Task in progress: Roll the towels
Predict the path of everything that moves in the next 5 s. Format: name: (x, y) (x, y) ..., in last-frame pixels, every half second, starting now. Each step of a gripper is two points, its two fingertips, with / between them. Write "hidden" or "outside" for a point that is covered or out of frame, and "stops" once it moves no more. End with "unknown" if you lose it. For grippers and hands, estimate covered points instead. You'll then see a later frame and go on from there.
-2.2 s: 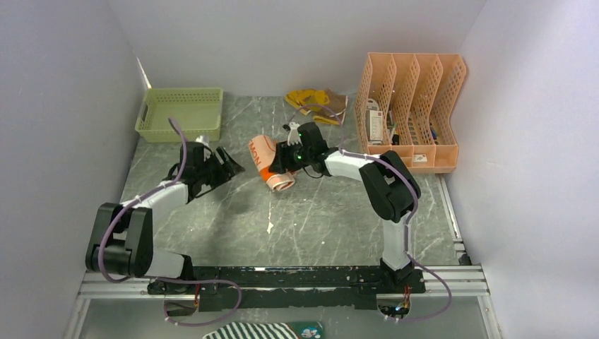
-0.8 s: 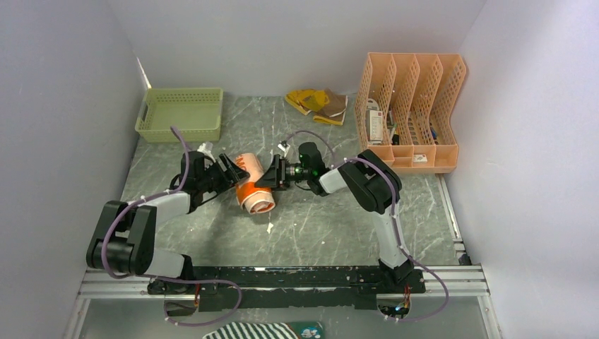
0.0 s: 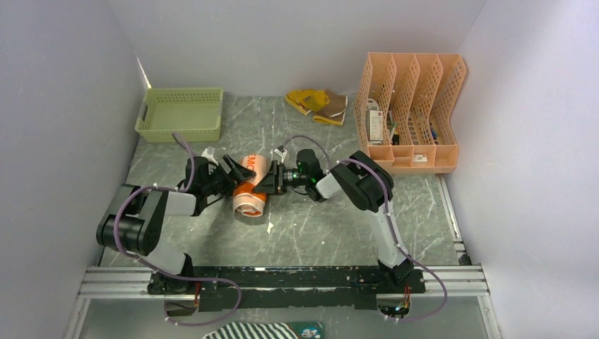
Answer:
orange and white rolled towel: (251, 185) (252, 186) (242, 163) (226, 130) (206, 104) (198, 106) (203, 107) stops
yellow and brown bear towel: (318, 105) (318, 105) (318, 105) (318, 105) (318, 105) (318, 105) (318, 105) (318, 105) (318, 105) (308, 112) (300, 123)
robot's left gripper: (244, 185)/(255, 174) (252, 184)/(262, 176) (259, 176)/(261, 175) (220, 121)/(224, 120) (194, 92)/(198, 90) (197, 104)/(201, 103) (206, 108)/(209, 107) (197, 104)/(216, 98) (171, 55)/(196, 49) (197, 111)/(216, 105) (187, 100)/(209, 95)
robot's right gripper: (252, 191)/(256, 193) (253, 195)/(258, 195) (254, 194)/(268, 190) (291, 174)/(309, 168) (296, 191)/(313, 184) (296, 191)/(313, 183) (296, 193)/(313, 186) (291, 167)/(311, 160) (299, 110)/(322, 105) (317, 115)/(319, 115) (281, 100)/(286, 96)

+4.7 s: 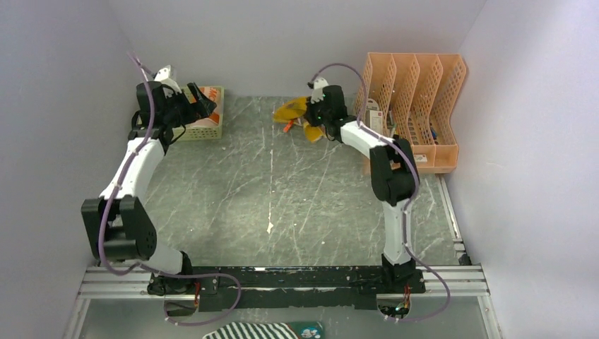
yellow and brown bear towel: (302, 116) (299, 127) (296, 170) (296, 168) (296, 168) (296, 166) (286, 161) (260, 175) (230, 183) (230, 179) (238, 142)
robot's left gripper: (195, 110)/(215, 104) (190, 109)/(211, 104) (247, 151)/(265, 150) (293, 190)/(311, 200) (310, 180)/(328, 195) (316, 179)/(317, 180) (249, 130)/(249, 130) (201, 159)/(201, 159) (181, 168)/(181, 168) (183, 168)/(183, 168) (171, 95)/(171, 95)
robot's right gripper: (304, 115)/(306, 115) (302, 118)/(326, 111) (309, 163)/(332, 158) (331, 170)/(353, 172) (352, 166)/(374, 173) (351, 167)/(373, 174) (342, 166)/(363, 170) (300, 148)/(322, 144) (286, 168)/(306, 163) (277, 182)/(278, 182) (295, 110)/(296, 110)

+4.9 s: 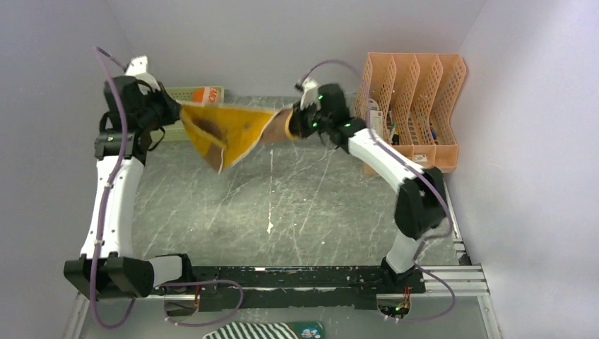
yellow and brown bear towel: (232, 130) (253, 175) (243, 195) (242, 195) (242, 195) (242, 195) (242, 195) (243, 195) (253, 184) (256, 176) (259, 186)
robot's left gripper: (179, 106)/(179, 106) (178, 133)/(178, 133) (189, 160)/(189, 160) (188, 161)/(188, 161) (187, 161)/(187, 161) (187, 161)/(187, 161) (189, 161)/(189, 161) (190, 161)/(190, 161) (188, 159)/(188, 159) (173, 151)/(173, 151) (185, 161)/(185, 161)
robot's right gripper: (285, 129)/(285, 128) (314, 157)/(340, 146) (310, 182)/(333, 175) (302, 190)/(319, 172) (302, 173)/(304, 169) (308, 169)/(318, 151) (315, 181)/(318, 163) (306, 183)/(308, 166) (316, 164)/(316, 163) (333, 139)/(334, 138) (331, 149)/(332, 148)

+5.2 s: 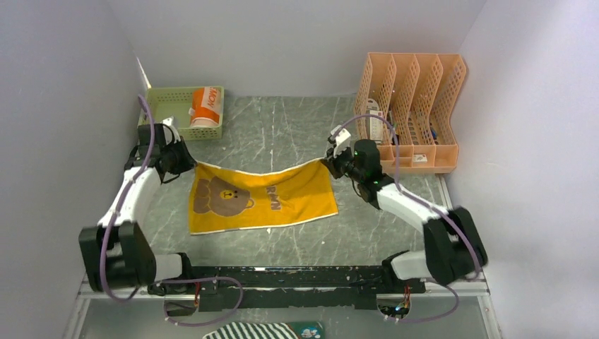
yellow and brown bear towel: (262, 197) (258, 178) (254, 172) stops
robot's left gripper: (196, 163)/(196, 163) (190, 138)/(191, 138) (178, 147)/(198, 142) (174, 150)/(194, 144) (172, 142)/(190, 136) (171, 141)/(187, 137) (168, 144)/(182, 140) (179, 152)/(191, 149) (182, 144)/(190, 142) (189, 142)/(189, 142) (188, 143)/(188, 143)
robot's right gripper: (323, 159)/(323, 159) (320, 138)/(326, 135) (316, 138)/(324, 134) (303, 178)/(304, 178) (323, 193)/(324, 193) (312, 180)/(313, 180) (322, 199)/(323, 199) (328, 206)/(329, 206) (322, 173)/(327, 173) (316, 136)/(322, 136) (315, 136)/(320, 135)

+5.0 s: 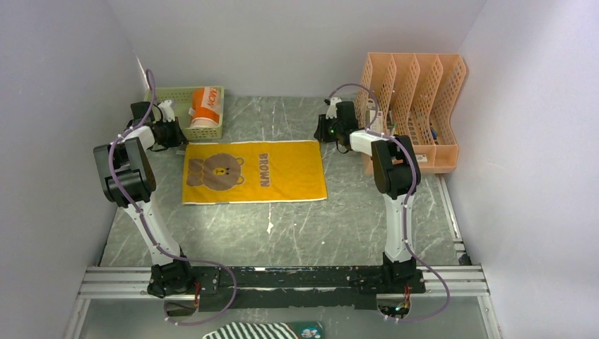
yellow and brown bear towel: (255, 172) (255, 172) (260, 170) (266, 167) (272, 165) (275, 173) (274, 170) (273, 168) (272, 172) (272, 176) (272, 178)
robot's left gripper: (188, 143)/(188, 143) (188, 143)/(188, 143) (189, 145)/(189, 145) (198, 136)/(198, 136) (202, 133)/(202, 133) (206, 158)/(206, 158) (197, 160)/(197, 160) (193, 136)/(193, 136) (201, 160)/(201, 160) (199, 176)/(199, 176) (190, 179)/(203, 170)
robot's right gripper: (315, 136)/(320, 136) (313, 142)/(318, 142) (314, 144)/(315, 144) (337, 128)/(338, 128) (340, 138)/(340, 138) (345, 153)/(346, 153) (344, 150)/(345, 150) (335, 127)/(336, 127) (324, 161)/(324, 160) (332, 165)/(332, 165) (331, 171)/(354, 154)

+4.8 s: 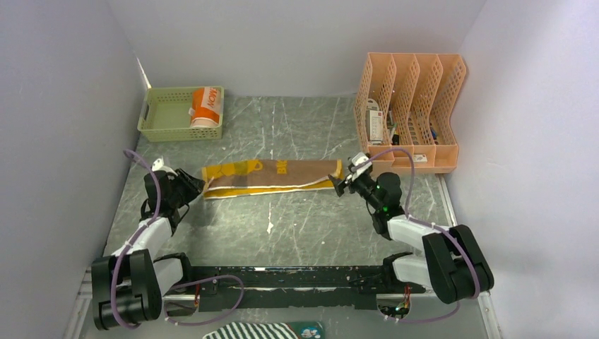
robot's left gripper: (197, 186)/(203, 181) (186, 171)/(203, 161) (194, 182)/(207, 175) (208, 163)/(211, 161) (224, 178)/(225, 177) (203, 177)/(205, 175) (190, 165)/(199, 159) (202, 182)/(209, 178) (200, 186)/(213, 175) (199, 188)/(211, 177) (208, 190)/(208, 190)
robot's right gripper: (329, 174)/(347, 158) (342, 130)/(368, 129) (321, 157)/(339, 158) (310, 165)/(325, 166) (302, 172)/(315, 177) (319, 168)/(331, 176) (319, 164)/(333, 169) stops

